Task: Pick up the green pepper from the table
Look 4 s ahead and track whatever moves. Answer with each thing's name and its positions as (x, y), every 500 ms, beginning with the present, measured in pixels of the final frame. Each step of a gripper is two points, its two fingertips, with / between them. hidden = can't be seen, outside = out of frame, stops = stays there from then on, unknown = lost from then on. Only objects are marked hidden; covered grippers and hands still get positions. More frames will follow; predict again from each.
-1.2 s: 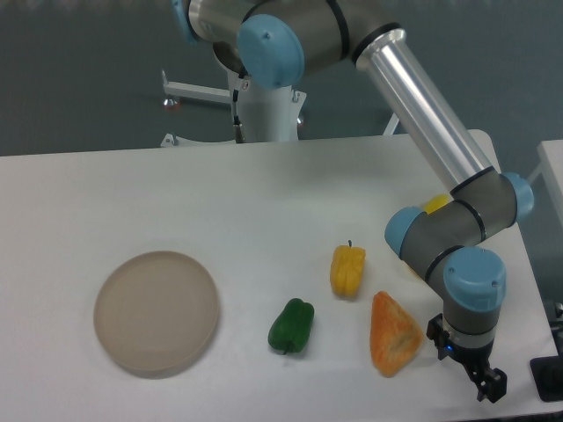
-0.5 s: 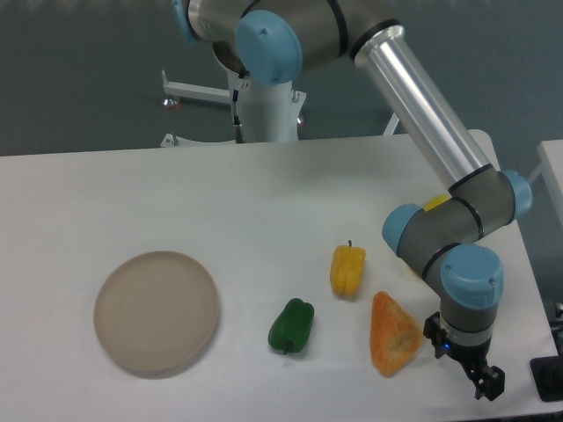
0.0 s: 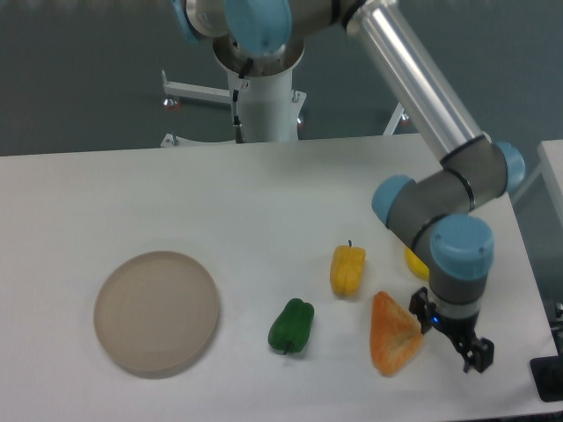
green pepper: (291, 326) (291, 326) (291, 326) (291, 326) (291, 326) (292, 327) (295, 329) (319, 324) (379, 299)
gripper: (468, 368)/(428, 333) (405, 332)/(364, 302) (329, 310)/(283, 291) (319, 319)/(272, 305) (321, 328)/(275, 314) (321, 331)/(275, 317) (305, 330)/(287, 324) (315, 332)/(297, 325) (391, 302)/(372, 293)

